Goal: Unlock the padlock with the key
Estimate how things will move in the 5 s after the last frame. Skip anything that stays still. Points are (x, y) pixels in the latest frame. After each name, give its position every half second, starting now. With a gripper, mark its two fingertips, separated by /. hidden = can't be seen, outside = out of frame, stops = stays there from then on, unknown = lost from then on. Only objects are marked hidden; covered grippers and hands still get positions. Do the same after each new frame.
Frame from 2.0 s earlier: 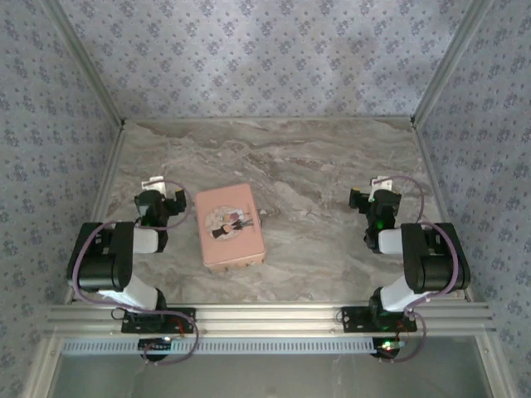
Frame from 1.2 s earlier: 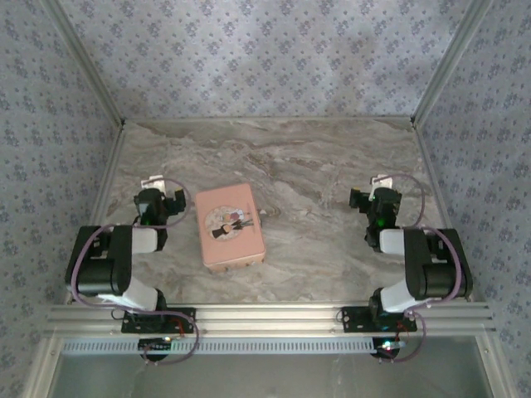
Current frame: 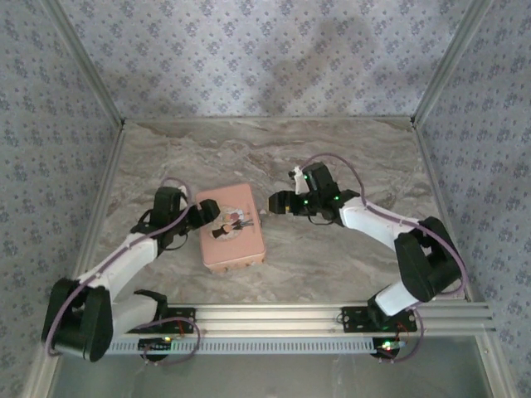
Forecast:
pink tin box: (230, 227) (247, 218) (257, 216) (260, 213) (265, 208) (260, 201) (256, 196) stops
small blue padlock: (261, 223) (276, 225) (284, 228) (285, 227) (284, 226) (265, 229) (254, 223) (260, 222) stops
small silver keys on a ring: (263, 212) (284, 213) (307, 211) stops
robot's left gripper: (199, 217)/(216, 208) (229, 184)/(245, 177) (229, 180)/(249, 173) (213, 231)/(235, 223) (225, 220)/(246, 211) (217, 189)/(238, 180) (221, 180)/(241, 171) (216, 179)/(237, 169) (212, 193)/(233, 186) (211, 212)/(232, 204) (211, 214)/(232, 206)
robot's right gripper: (269, 205)/(286, 206) (273, 199)/(288, 201) (289, 188)/(309, 191) (280, 171)/(298, 174) (282, 179)/(297, 182) (279, 196)/(294, 197) (279, 196)/(294, 198) (286, 190)/(303, 193) (310, 198)/(323, 199) (308, 207)/(318, 207) (309, 207)/(314, 208)

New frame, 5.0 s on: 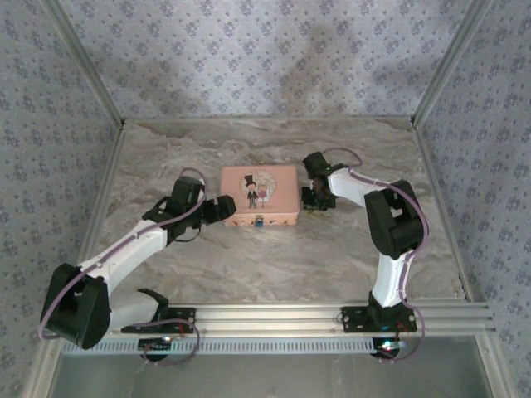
small silver keys on a ring: (309, 211) (312, 213) hidden hidden hidden hidden (291, 180) (291, 172) stops
robot's left gripper: (211, 214)/(232, 206) (211, 214)/(232, 206) (219, 205)/(239, 199) (256, 182)/(269, 179) (276, 184)/(285, 182) (281, 183)/(289, 182) (278, 177)/(288, 177) (291, 178)/(292, 180) stops
robot's right gripper: (309, 207)/(314, 208) (312, 205)/(312, 206) (322, 192)/(323, 192) (306, 181)/(307, 181) (294, 186)/(295, 186) (292, 185)/(293, 185) (296, 172)/(296, 172) (293, 166)/(293, 167) stops

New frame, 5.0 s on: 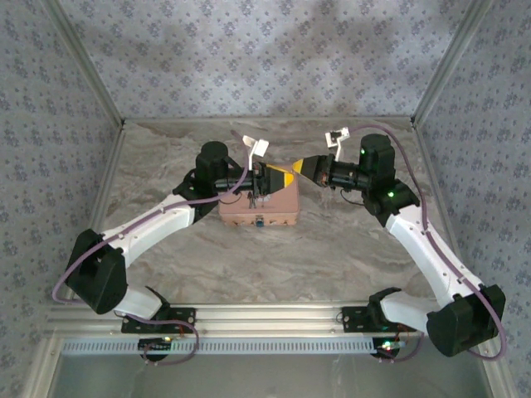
small silver keys on a ring: (293, 172) (293, 172) (293, 179) (294, 187) (291, 195) (289, 197) (288, 195) (291, 186) (289, 177) (287, 174) (287, 173)
robot's left gripper: (289, 175)/(293, 178) (293, 177)/(293, 177) (291, 181)/(291, 181) (289, 195)/(289, 195) (288, 202)/(288, 202) (286, 202)/(286, 202) (275, 186)/(277, 188) (265, 179)/(272, 182) (274, 171)/(281, 175) (281, 172)/(284, 174) (281, 170)/(284, 172)
robot's right gripper: (294, 167)/(294, 167) (296, 165)/(296, 165) (300, 170)/(305, 173) (295, 179)/(300, 178) (290, 187)/(293, 187) (291, 192)/(291, 192) (292, 194)/(293, 194) (296, 185)/(296, 185) (293, 174)/(293, 174) (291, 171)/(291, 170) (291, 170)/(291, 170)

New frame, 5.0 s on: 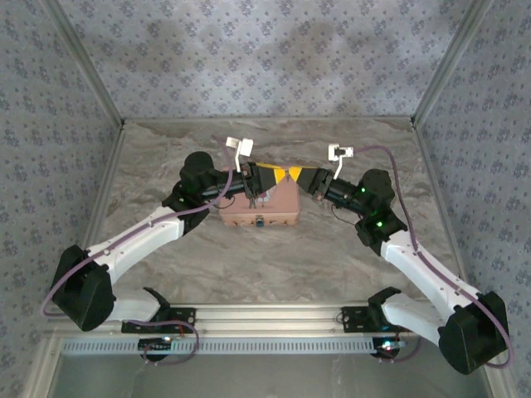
pink tin box: (260, 196) (260, 196) (260, 196) (260, 196) (260, 196) (260, 196) (260, 196) (260, 196) (260, 194) (264, 186) (267, 178)
small silver keys on a ring: (287, 173) (285, 174) (285, 176) (287, 179) (286, 180) (286, 181) (290, 179) (295, 177) (300, 176) hidden hidden
robot's left gripper: (281, 170)/(284, 172) (281, 169)/(283, 170) (282, 169)/(282, 169) (284, 176)/(284, 176) (284, 177)/(284, 177) (284, 177)/(284, 177) (283, 176)/(283, 176) (261, 176)/(270, 177) (242, 225)/(258, 223) (255, 213)/(272, 212) (261, 206)/(280, 207)
robot's right gripper: (291, 170)/(291, 170) (289, 170)/(290, 170) (293, 173)/(297, 173) (290, 176)/(294, 175) (287, 179)/(289, 178) (288, 182)/(288, 181) (288, 182)/(288, 182) (300, 177)/(300, 177) (304, 178)/(304, 178) (307, 184)/(307, 185) (307, 175)/(307, 175)

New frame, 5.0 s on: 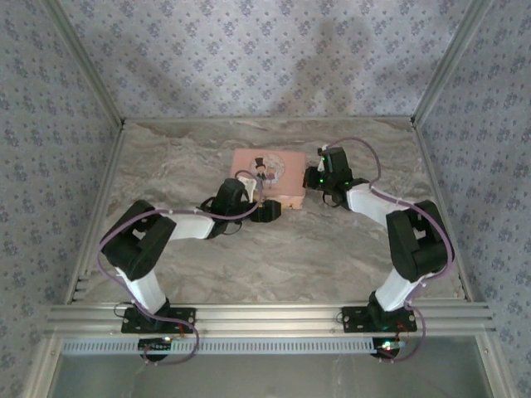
pink tin box: (267, 178) (266, 177) (266, 174) (266, 171) stops
small blue padlock: hidden (266, 201) (273, 197) (269, 195) (262, 194) (264, 192) stops
robot's left gripper: (261, 206)/(280, 207) (262, 206)/(281, 212) (273, 203)/(287, 210) (270, 197)/(282, 201) (255, 196)/(273, 201) (260, 194)/(278, 199) (266, 194)/(281, 197) (269, 198)/(277, 199) (267, 193)/(278, 195) stops

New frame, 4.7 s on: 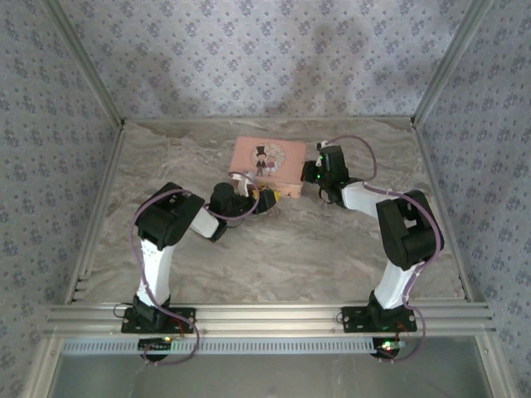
pink tin box: (267, 167) (268, 167) (268, 167) (272, 168) (276, 169) (278, 168) (278, 166) (277, 165) (277, 163) stops
small blue padlock: (266, 190) (266, 190) (265, 190) (269, 191) (273, 192) (276, 192) (277, 190) stops
small silver keys on a ring: hidden hidden hidden hidden hidden (326, 195) (323, 188) (312, 191) (299, 197) (288, 197) (283, 193)
robot's left gripper: (269, 193)/(278, 193) (270, 193)/(275, 193) (268, 194)/(269, 194) (270, 193)/(270, 192) (274, 198)/(275, 198) (276, 195)/(277, 195) (277, 191)/(278, 191) (275, 190)/(276, 189) (275, 188)/(275, 187) stops
robot's right gripper: (306, 167)/(306, 167) (306, 168)/(306, 168) (307, 169)/(307, 169) (315, 174)/(315, 174) (323, 185)/(324, 185) (330, 194)/(330, 194) (325, 193)/(325, 193) (316, 192)/(316, 192) (299, 203)/(299, 204) (290, 200)/(290, 201) (286, 197)/(286, 197)

